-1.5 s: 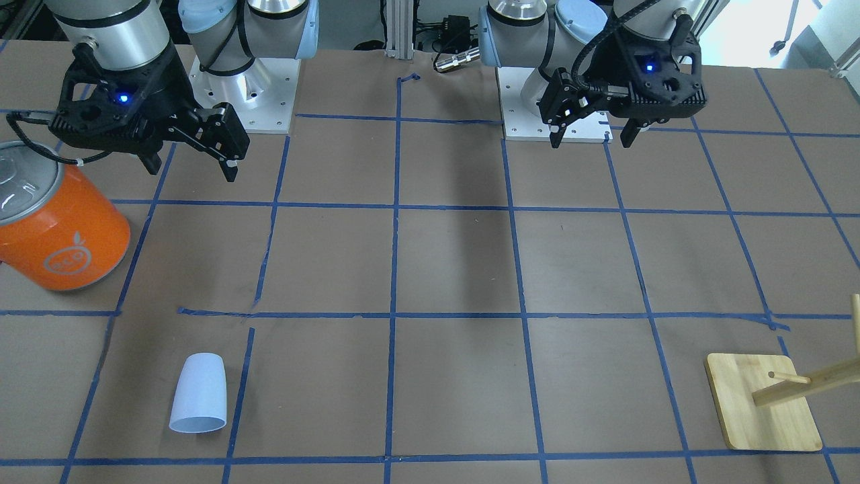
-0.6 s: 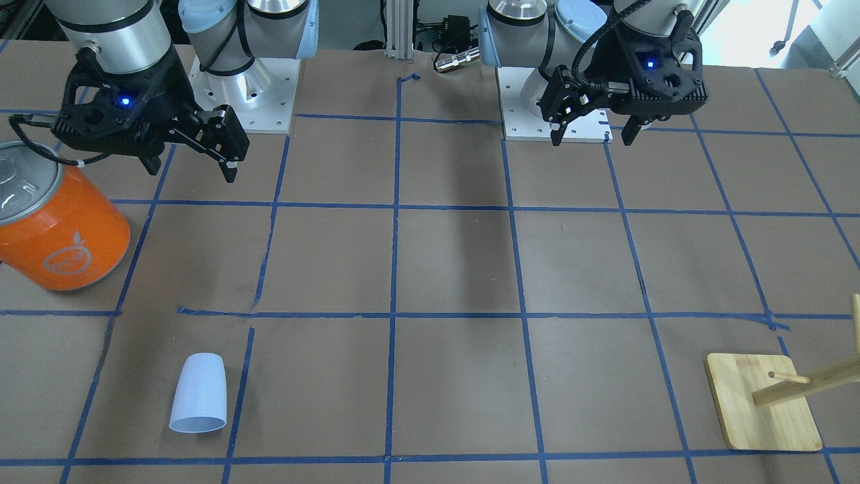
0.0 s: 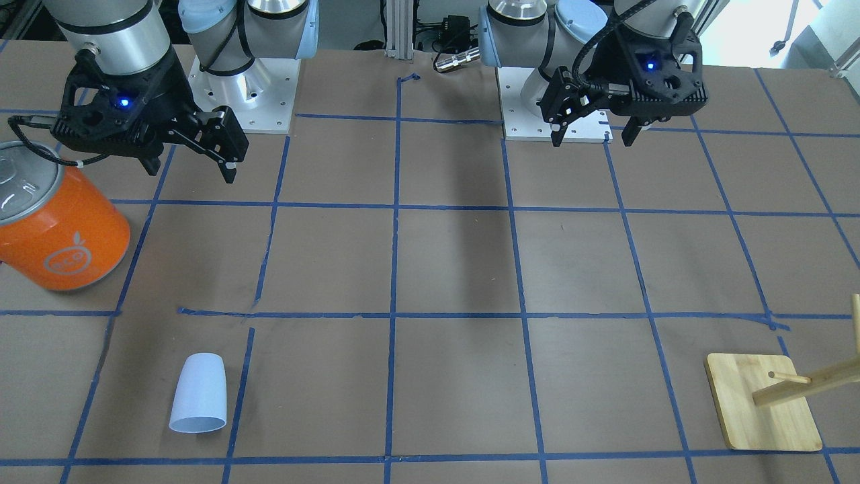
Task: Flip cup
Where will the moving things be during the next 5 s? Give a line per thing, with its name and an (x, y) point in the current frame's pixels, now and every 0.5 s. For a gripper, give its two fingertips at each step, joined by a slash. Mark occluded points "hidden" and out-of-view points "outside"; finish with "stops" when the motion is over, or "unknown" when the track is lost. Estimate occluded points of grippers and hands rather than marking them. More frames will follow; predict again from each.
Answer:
light blue cup: (199, 394) (199, 394) (199, 394) (199, 394) (199, 394) (200, 395) (201, 398) (203, 400) (277, 383) (369, 360) (402, 350)
robot's right gripper: (230, 179)/(160, 172) (223, 186)/(153, 179) (229, 271)/(161, 265) (238, 364)/(176, 362) (227, 389)/(168, 388) (232, 397)/(176, 397) (230, 410)/(175, 410) (229, 417)/(178, 426) (306, 390)/(261, 419) (399, 351)/(382, 391) (445, 326)/(449, 363)

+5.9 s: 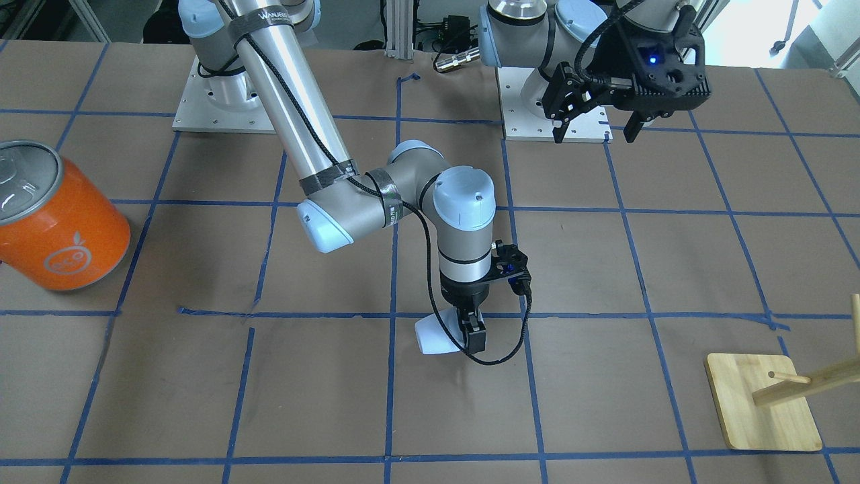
robot's left gripper: (623, 140)/(559, 141) (624, 140)/(559, 141) (625, 140)/(560, 141) (646, 153)/(583, 156) (635, 218)/(584, 218) (582, 296)/(543, 294) (531, 320)/(503, 316) (496, 322)/(477, 319) (465, 317)/(449, 317) (449, 323)/(445, 323) (455, 332)/(454, 332)
robot's right gripper: (461, 315)/(471, 350) (465, 308)/(476, 349) (465, 296)/(471, 339) (448, 278)/(442, 323) (351, 283)/(299, 320) (247, 252)/(174, 261) (238, 236)/(168, 233) stops

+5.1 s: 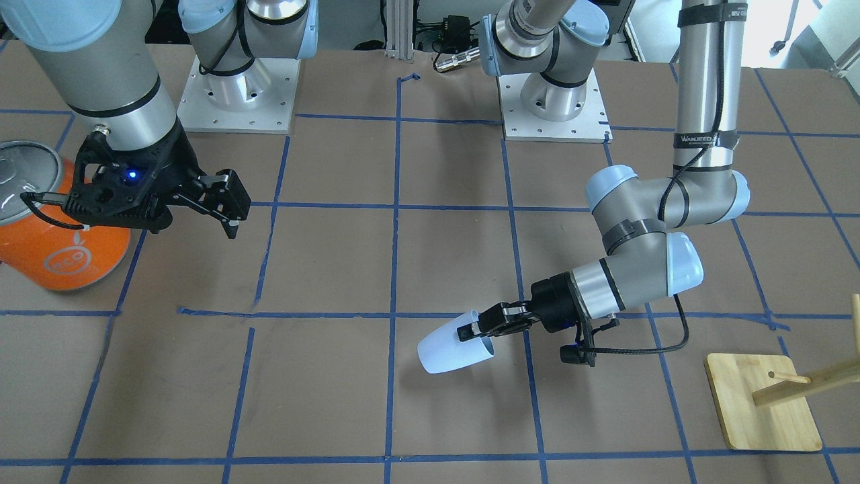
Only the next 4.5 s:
light blue cup: (454, 344) (551, 376) (615, 395) (616, 391) stops
robot's left gripper: (461, 337)/(460, 337) (540, 379)/(538, 380) (605, 378)/(602, 378) (610, 367)/(606, 367) (626, 362)/(591, 361) (659, 316)/(594, 314) (669, 208)/(600, 205) (641, 187)/(572, 182) (603, 176)/(534, 168) (615, 161)/(545, 154)

